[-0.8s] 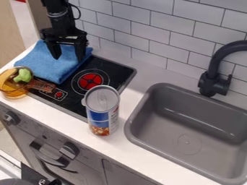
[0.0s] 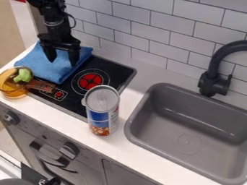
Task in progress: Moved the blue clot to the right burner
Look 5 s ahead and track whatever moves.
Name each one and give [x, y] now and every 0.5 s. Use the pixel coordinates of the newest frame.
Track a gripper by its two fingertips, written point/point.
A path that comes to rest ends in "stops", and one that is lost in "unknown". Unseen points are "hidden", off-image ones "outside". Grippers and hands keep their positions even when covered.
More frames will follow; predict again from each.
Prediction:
blue cloth: [54, 60] [54, 60] [56, 61] [59, 62] [68, 63] [85, 66] [104, 70] [108, 71] stops
black robot gripper: [51, 62]/[73, 66] [50, 59]/[60, 61] [53, 63]/[59, 64] [57, 68]/[61, 69] [66, 72]/[70, 73] [85, 75]/[88, 76] [104, 80]/[108, 81] [107, 78]/[112, 79] [102, 65]/[118, 68] [89, 60]/[111, 64] [78, 59]/[101, 64]

